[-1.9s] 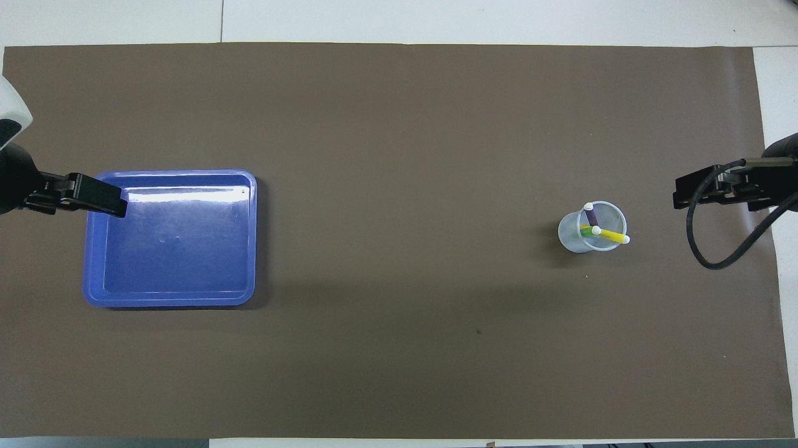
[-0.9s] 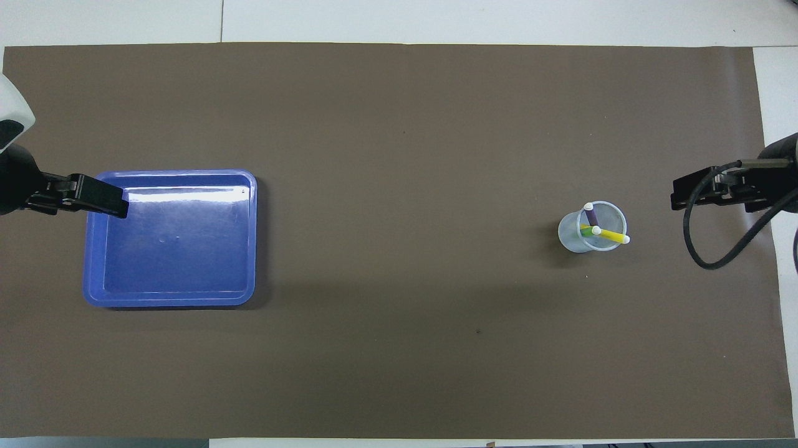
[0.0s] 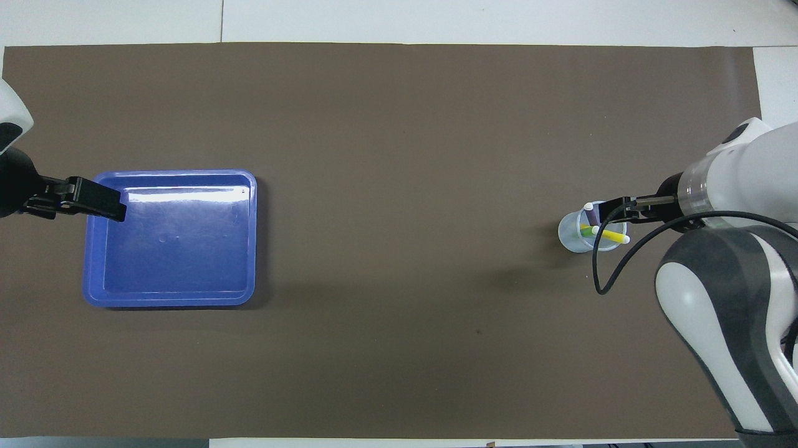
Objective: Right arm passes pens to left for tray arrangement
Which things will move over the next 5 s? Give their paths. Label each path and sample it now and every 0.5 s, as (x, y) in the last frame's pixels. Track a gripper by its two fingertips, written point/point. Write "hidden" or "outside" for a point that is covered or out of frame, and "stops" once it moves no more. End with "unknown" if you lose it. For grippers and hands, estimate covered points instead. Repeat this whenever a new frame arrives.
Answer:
green pen: (586, 231) hidden hidden hidden hidden (592, 228) (612, 223) (551, 216) (460, 208) (359, 234) (308, 259)
robot's left gripper: (119, 215)/(54, 213) (153, 252)/(97, 253) (192, 233)/(148, 249) (189, 186)/(172, 231) (189, 185)/(172, 230) (189, 185)/(172, 230) (190, 184)/(173, 229) (211, 166)/(196, 217) (254, 174)/(240, 230) (269, 195)/(257, 255) (277, 209)/(262, 273)
robot's right gripper: (663, 217)/(606, 220) (641, 223)/(589, 226) (624, 230)/(578, 235) (616, 228)/(576, 233) (600, 230)/(590, 231) (625, 223)/(614, 224) (635, 213)/(624, 213) (525, 200)/(517, 194) (428, 213)/(422, 203) (364, 238)/(358, 227) (334, 260)/(328, 249)

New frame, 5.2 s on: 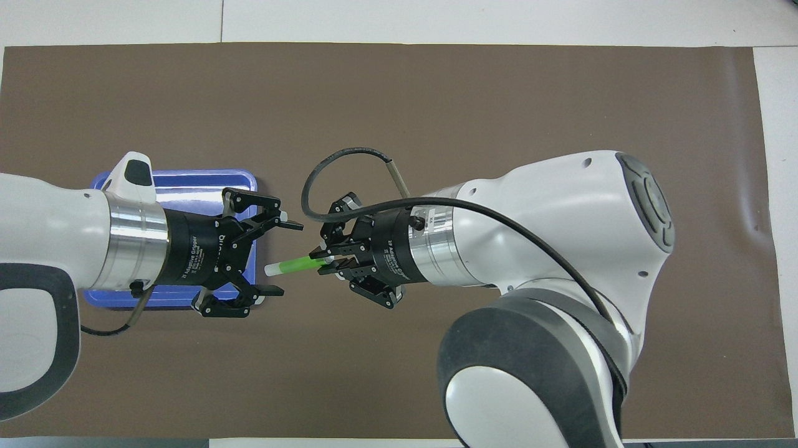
green pen: (301, 264) (293, 272) (292, 273) (292, 272) (292, 270) (290, 269) (280, 266) (244, 254) (193, 248) (185, 245) (187, 238)
robot's left gripper: (295, 225)/(278, 285) (288, 229)/(277, 287) (277, 232)/(269, 288) (280, 242)/(275, 292) (281, 257)/(280, 278) (280, 259)/(280, 273) (278, 258)/(278, 270) (243, 240)/(243, 252) (194, 228)/(190, 237) (187, 231)/(179, 234) (196, 218)/(188, 218)
robot's right gripper: (329, 266)/(322, 255) (324, 271)/(318, 260) (324, 271)/(318, 260) (324, 271)/(318, 260) (324, 268)/(318, 257) (322, 270)/(316, 258) (345, 286)/(313, 234) (411, 259)/(369, 212) (540, 227)/(487, 207) (620, 211)/(567, 216) (615, 207)/(575, 217)

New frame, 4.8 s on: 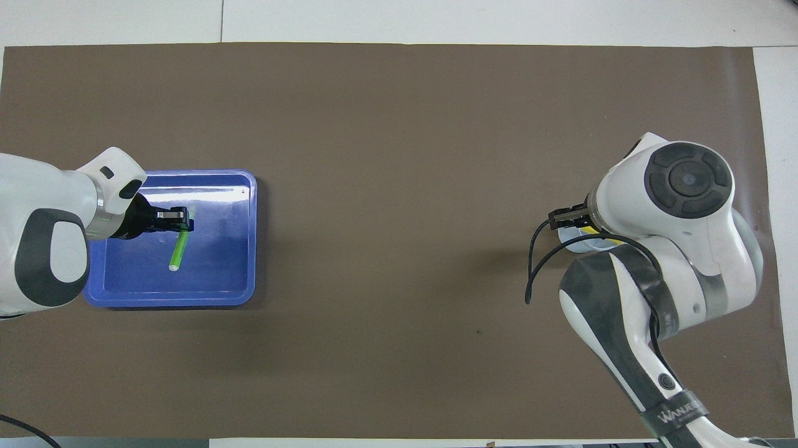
green pen: (181, 241) (193, 235) (201, 234) (203, 235) (206, 235) (207, 235) (207, 235) (207, 235) (207, 235) (207, 235) hidden
purple pen: hidden hidden hidden hidden (616, 215) (619, 216) (591, 214) (481, 205) (366, 198) (313, 210) (289, 232)
robot's left gripper: (191, 221)/(183, 222) (203, 216)/(195, 217) (209, 219)/(201, 219) (222, 221)/(186, 221) (221, 222)/(183, 222) (205, 211)/(164, 218) (201, 197)/(162, 225) (202, 181)/(180, 236) (203, 183)/(199, 250) (243, 215)/(252, 283) (256, 207)/(272, 270)
robot's right gripper: (618, 209)/(572, 219) (614, 207)/(583, 215) (611, 203)/(586, 209) (602, 202)/(593, 204) (618, 191)/(609, 193) (654, 184)/(642, 186) (597, 192)/(587, 189) (481, 199)/(475, 190) (390, 189)/(387, 177) (349, 210)/(346, 198) (331, 227)/(327, 216)

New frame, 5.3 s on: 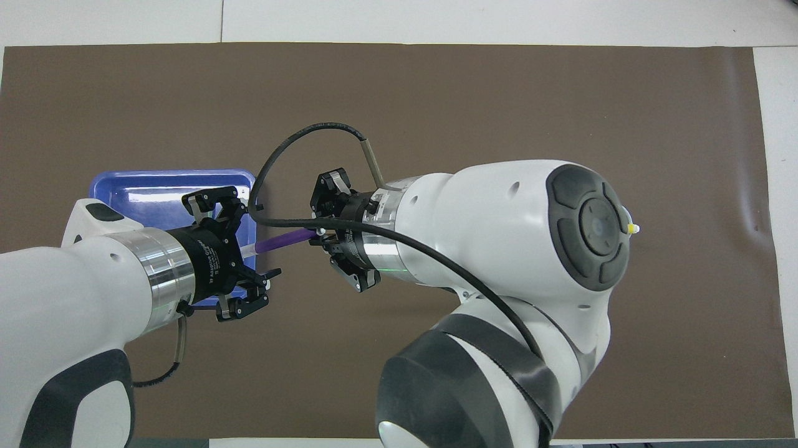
purple pen: (282, 241) (282, 241) (282, 240) (282, 239) (274, 234) (211, 212) (180, 223) (166, 240) (165, 241) (166, 240) (176, 238)
robot's left gripper: (256, 208)/(273, 268) (260, 213)/(274, 262) (266, 226)/(272, 249) (268, 233)/(272, 244) (262, 229)/(265, 240) (194, 204)/(196, 215) (169, 208)/(165, 217) (167, 220)/(160, 225) (166, 225)/(158, 227) (168, 226)/(159, 228) (179, 221)/(138, 228)
robot's right gripper: (325, 234)/(321, 223) (324, 234)/(320, 223) (325, 233)/(321, 222) (325, 233)/(320, 221) (371, 242)/(347, 186) (495, 218)/(447, 182) (600, 207)/(548, 194) (664, 205)/(617, 196) (658, 219)/(619, 203) (649, 226)/(616, 210) (646, 231)/(616, 216)

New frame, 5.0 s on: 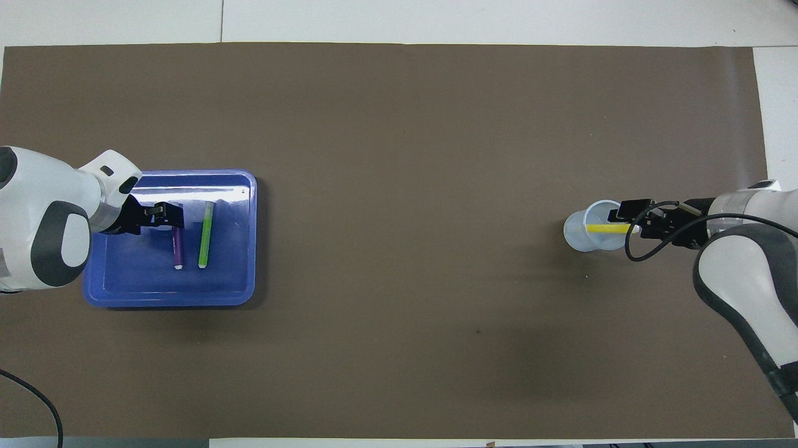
yellow pen: (607, 229) (606, 221) (609, 225) (608, 224) (606, 222) (606, 221) (606, 223) (598, 225) (545, 220) (421, 213) (360, 222)
robot's left gripper: (178, 221)/(137, 228) (165, 211)/(117, 224) (185, 210)/(139, 247) (231, 215)/(193, 269) (233, 215)/(199, 272) (233, 214)/(199, 271) (231, 212)/(199, 270) (235, 201)/(212, 256) (237, 202)/(213, 257) (234, 194)/(225, 259) (249, 213)/(262, 287)
robot's right gripper: (646, 231)/(616, 216) (630, 225)/(623, 222) (633, 226)/(620, 219) (643, 224)/(616, 207) (642, 218)/(617, 201) (632, 214)/(618, 205) (627, 211)/(621, 207) (645, 216)/(637, 212) (587, 208)/(579, 202) (453, 208)/(449, 197) (373, 232)/(370, 221)

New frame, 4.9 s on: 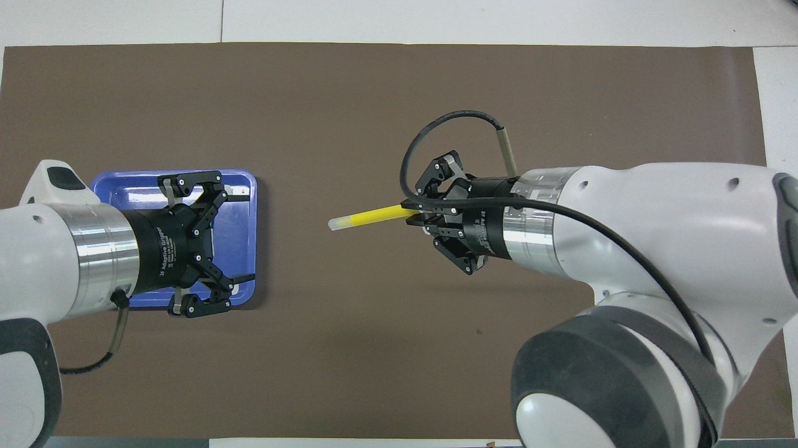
yellow pen: (373, 217) (314, 244) (300, 256) (291, 269) (291, 269) (291, 267) (292, 264) (284, 257) (221, 254) (144, 266) (132, 275)
robot's left gripper: (247, 207)/(257, 280) (262, 228)/(284, 301) (262, 226)/(288, 293) (269, 231)/(294, 294) (278, 241)/(293, 280) (282, 246)/(293, 275) (286, 257)/(290, 269) (281, 253)/(285, 266) (209, 234)/(209, 246) (139, 251)/(133, 259) (132, 252)/(123, 255)
robot's right gripper: (384, 227)/(380, 215) (359, 243)/(355, 231) (340, 260)/(336, 249) (334, 265)/(329, 254) (333, 265)/(329, 253) (333, 261)/(328, 249) (333, 262)/(328, 246) (409, 258)/(377, 206) (553, 213)/(503, 187) (666, 181)/(608, 172) (744, 184)/(677, 179)

